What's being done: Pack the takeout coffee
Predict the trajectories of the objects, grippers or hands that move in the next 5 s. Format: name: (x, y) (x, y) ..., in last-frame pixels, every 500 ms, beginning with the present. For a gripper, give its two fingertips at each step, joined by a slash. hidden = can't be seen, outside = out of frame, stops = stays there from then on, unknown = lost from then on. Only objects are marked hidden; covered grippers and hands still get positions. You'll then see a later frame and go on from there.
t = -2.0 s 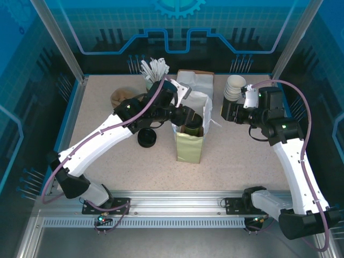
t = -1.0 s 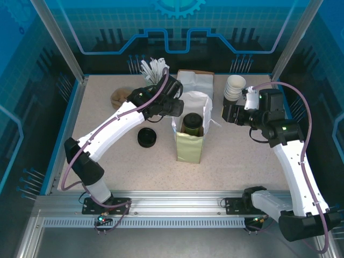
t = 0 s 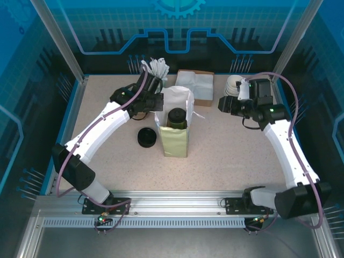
light green paper bag: (175, 121) (172, 121) (169, 120) stops
green coffee cup with black lid: (177, 119) (174, 119) (171, 118) stops
white paper napkin: (195, 85) (195, 85) (195, 85) (195, 85) (195, 85) (194, 85) (193, 82) (191, 75) (182, 54) (170, 57) (163, 80)
robot's left gripper: (157, 102)/(157, 102) (151, 101)/(152, 101) (145, 100)/(160, 100) (138, 94)/(159, 94) (135, 92)/(156, 94) (135, 92)/(156, 94) (136, 93)/(157, 94) (136, 94)/(157, 95) (137, 96)/(158, 98) (132, 98)/(153, 99) (132, 100)/(153, 100)
robot's right gripper: (220, 104)/(229, 106) (205, 85)/(215, 87) (194, 81)/(204, 81) (190, 86)/(199, 86) (189, 89)/(199, 88) (193, 90)/(200, 90) (195, 90)/(197, 90) (196, 78)/(196, 78) (192, 54)/(192, 54) (184, 58)/(184, 58) (172, 81)/(172, 81)

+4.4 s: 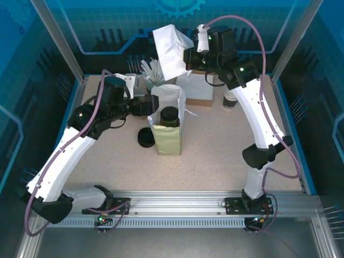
white paper napkin: (171, 52) (164, 76) (162, 93) (162, 104) (166, 108) (169, 110) (169, 111) stops
robot's left gripper: (135, 98)/(156, 100) (131, 99)/(152, 98) (133, 102)/(153, 101) (134, 103)/(153, 102) (134, 104)/(153, 103) (135, 106)/(154, 105) (133, 106)/(153, 105) (133, 107)/(152, 106) (127, 101)/(147, 100) (98, 104)/(119, 99) (100, 124)/(119, 119)
robot's right gripper: (185, 55)/(185, 55) (175, 76)/(175, 76) (171, 95)/(171, 95) (172, 105)/(172, 105) (177, 112)/(177, 112) (180, 113)/(180, 113) (174, 109)/(179, 109) (165, 101)/(171, 100) (164, 93)/(173, 91) (216, 97)/(231, 96) (238, 117)/(259, 121)

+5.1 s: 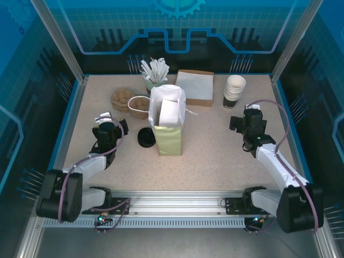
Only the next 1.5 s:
robot's right gripper: (236, 119)/(257, 122) (229, 118)/(248, 118) (222, 122)/(240, 120) (221, 120)/(239, 118)

